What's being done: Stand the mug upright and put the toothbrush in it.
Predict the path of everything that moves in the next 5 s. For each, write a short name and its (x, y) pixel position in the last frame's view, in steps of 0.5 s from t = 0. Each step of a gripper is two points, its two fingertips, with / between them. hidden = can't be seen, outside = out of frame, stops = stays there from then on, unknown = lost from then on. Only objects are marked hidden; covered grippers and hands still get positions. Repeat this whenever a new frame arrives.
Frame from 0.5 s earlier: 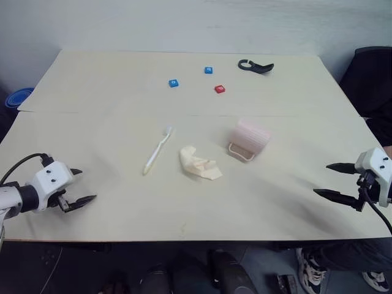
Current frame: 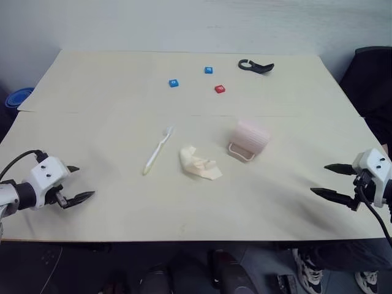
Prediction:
crumpled beige tissue: (199, 164) (197, 164) (196, 164) (191, 160) (267, 124) (327, 141) (329, 156) (331, 159) (329, 159) (327, 159) (325, 159)
pink mug: (249, 140) (247, 139) (245, 139) (241, 138) (246, 139) (244, 139) (244, 139) (246, 139) (244, 138) (230, 138) (208, 139)
left gripper: (80, 168)/(96, 192) (100, 167)/(113, 193) (121, 166)/(131, 194) (118, 159)/(129, 187) (142, 149)/(153, 177) (164, 147)/(173, 175) (169, 147)/(177, 176) (159, 142)/(168, 169) (158, 140)/(168, 167) (156, 136)/(167, 164) (151, 131)/(163, 158)
right gripper: (323, 167)/(310, 189) (266, 161)/(253, 182) (209, 155)/(196, 175) (194, 156)/(185, 165) (263, 122)/(258, 126) (319, 129)/(313, 132) (320, 126)/(304, 134) (251, 148)/(240, 157) (230, 149)/(224, 155) (216, 147)/(211, 151) (195, 146)/(188, 149)

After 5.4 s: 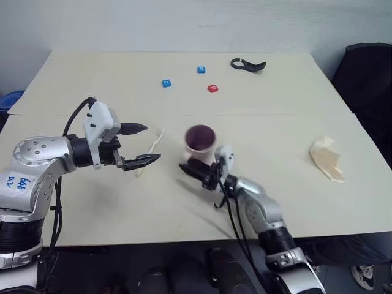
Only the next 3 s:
pink mug: (199, 145) (208, 141) (215, 141) (217, 141) (219, 141) stops
white toothbrush: (151, 152) (151, 152) (158, 150) (162, 151) (188, 131) (214, 112) (231, 120)
left gripper: (148, 127)/(161, 155) (151, 129)/(164, 154) (167, 138)/(178, 146) (171, 142)/(175, 144) (195, 118)/(201, 122) (218, 95)/(227, 99) (230, 83)/(244, 91)
right gripper: (189, 159)/(179, 164) (229, 161)/(217, 181) (260, 143)/(249, 178) (264, 137)/(249, 170) (278, 134)/(260, 163) (293, 131)/(270, 155) (301, 130)/(276, 151)

